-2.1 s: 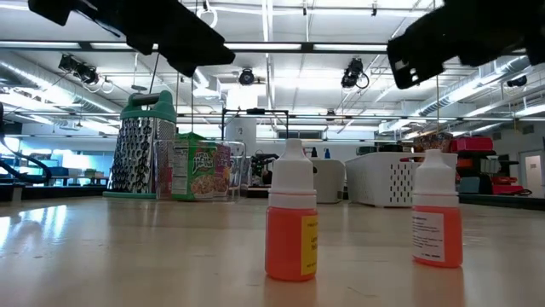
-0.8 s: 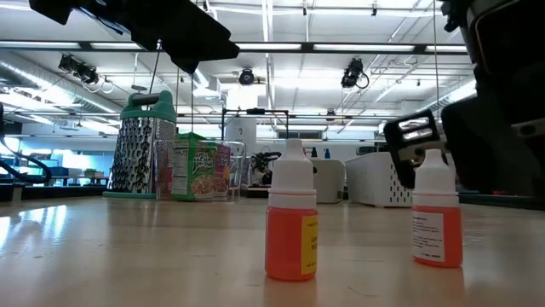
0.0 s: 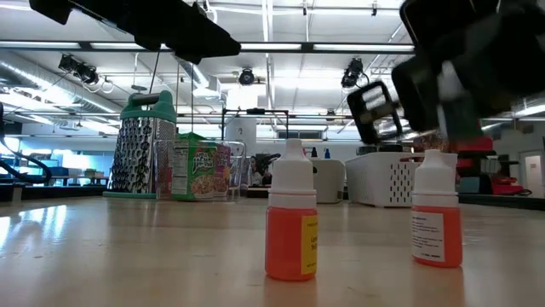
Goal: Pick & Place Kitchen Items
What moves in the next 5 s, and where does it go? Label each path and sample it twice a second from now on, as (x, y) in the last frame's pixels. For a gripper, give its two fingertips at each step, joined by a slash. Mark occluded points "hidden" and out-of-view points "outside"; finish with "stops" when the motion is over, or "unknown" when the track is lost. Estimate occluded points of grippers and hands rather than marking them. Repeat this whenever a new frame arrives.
dark dropper bottle with white cap: (457, 102) (350, 75) (325, 89) (318, 134) (316, 150) hidden hidden hidden hidden hidden hidden
robot's left gripper: (239, 50)/(228, 40) (240, 46)/(228, 41) (247, 42)/(240, 37) (249, 41)/(245, 36) (249, 41)/(245, 36) (229, 6)/outside (237, 15)/(218, 3) outside (234, 33)/(229, 19) (235, 48)/(229, 33) (237, 62)/(237, 50)
robot's right gripper: (449, 86)/(422, 98) (340, 62)/(333, 64) (313, 82)/(315, 82) (306, 129)/(309, 130) (303, 142)/(308, 142) (303, 149)/(314, 150) (290, 90)/(293, 95) (422, 27)/(385, 45) (419, 29)/(387, 41) outside/(382, 15) outside

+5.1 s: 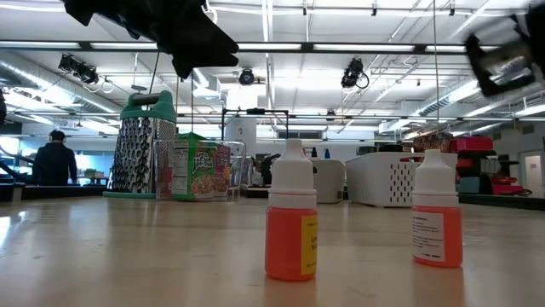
robot's left gripper: (237, 62)/(237, 50) (236, 61)/(236, 47) (237, 61)/(237, 48) (237, 61)/(237, 47) (237, 60)/(237, 47) (238, 58)/(238, 45) (239, 58)/(238, 45) (238, 58)/(238, 45) (238, 58)/(238, 45) (238, 58)/(238, 44) (238, 54)/(236, 39)
robot's right gripper: outside outside outside (475, 226)/(443, 218) (311, 107)/(312, 104) (309, 141)/(312, 139) (299, 144)/(307, 141) (289, 101)/(291, 102) (325, 104)/(314, 112) (390, 10)/(347, 52) (437, 139)/(353, 170)

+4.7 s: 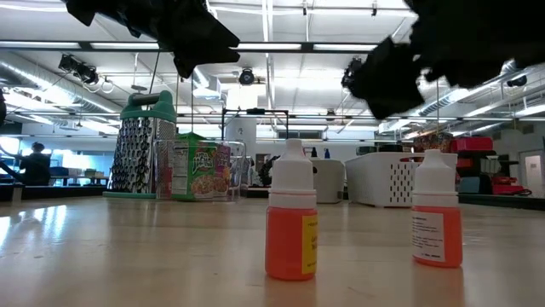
robot's left gripper: (238, 57)/(238, 44) (237, 52)/(235, 37) (237, 52)/(234, 37) (238, 52)/(234, 39) (238, 51)/(234, 38) (238, 51)/(234, 38) (237, 48)/(231, 34) (233, 39)/(226, 23) (230, 36)/(221, 19) (229, 34)/(219, 17) (221, 31)/(207, 12)
robot's right gripper: (414, 43)/(354, 88) (444, 252)/(358, 249) (372, 248)/(348, 247) (280, 115)/(281, 113) (301, 141)/(305, 141) (298, 157)/(304, 155) (261, 101)/(264, 106) (263, 45)/(253, 62) outside/(287, 2) outside/(153, 51) (188, 221)/(192, 222)

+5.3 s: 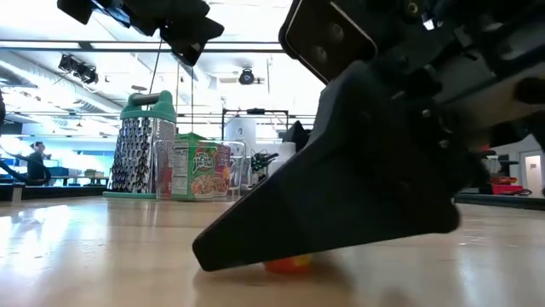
orange dropper bottle with yellow label: (289, 211) (271, 173) (285, 155) (333, 189) (344, 198) (345, 198) (346, 198) stops
white perforated basket: hidden (401, 179) (401, 179) (401, 179) (401, 179) (410, 180) (432, 181) (439, 181) stops
grey plastic bin: hidden hidden (308, 181) (308, 181) (308, 181) (308, 181) (308, 181) (308, 181) (306, 181) (302, 181) (292, 181)
robot's left gripper: (221, 31)/(207, 12) (221, 31)/(208, 11) (222, 31)/(208, 12) (222, 31)/(208, 12) (222, 32)/(209, 11) (226, 39)/(217, 20) stops
robot's right gripper: (204, 247)/(205, 242) (186, 190)/(192, 190) (245, 112)/(249, 109) (286, 124)/(286, 124) (283, 138)/(287, 137) (327, 168)/(332, 164) (371, 178)/(375, 172) (352, 189)/(358, 186) (343, 183)/(352, 183) (338, 181)/(348, 182) (322, 191)/(332, 192)

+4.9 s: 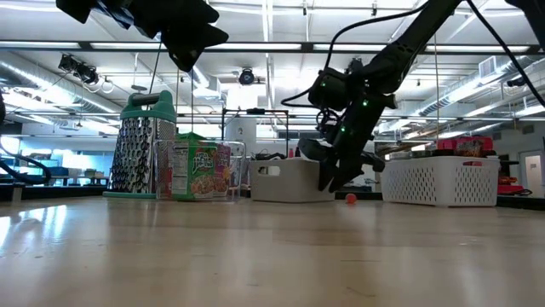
orange dropper bottle with yellow label: (350, 199) (350, 199) (350, 199) (349, 193) (346, 178) (301, 140) hidden hidden hidden hidden hidden
robot's left gripper: (226, 39)/(216, 19) (225, 39)/(216, 19) (225, 39)/(216, 19) (225, 38)/(216, 19) (225, 38)/(216, 19) (225, 38)/(216, 18) (226, 38)/(217, 18) (226, 37)/(217, 18) outside outside outside
robot's right gripper: (320, 189)/(330, 191) (332, 187)/(343, 187) (343, 195)/(354, 195) (342, 207)/(352, 206) (337, 184)/(344, 184) (292, 140)/(298, 142) (284, 164)/(291, 165) (272, 152)/(283, 154) (230, 88)/(235, 97) (213, 53)/(212, 70) (207, 24)/(205, 45)

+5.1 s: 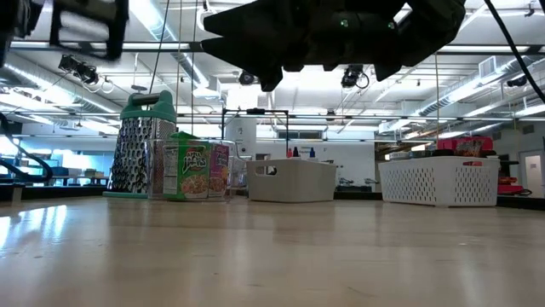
small bottle with red cap: hidden hidden hidden hidden hidden (3, 145) (216, 159) (284, 128) hidden hidden hidden
robot's left gripper: outside outside outside outside outside outside (254, 175)/(247, 171) (326, 118)/(330, 116) (283, 148)/(289, 148) (291, 152)/(296, 152) (296, 140)/(305, 136)
robot's right gripper: (207, 26)/(205, 47) (208, 35)/(206, 54) (208, 37)/(206, 56) (208, 37)/(206, 55) (208, 37)/(206, 55) (211, 61)/(215, 73) (331, 95)/(339, 97) (393, 105)/(402, 101) (392, 103)/(401, 99) stops

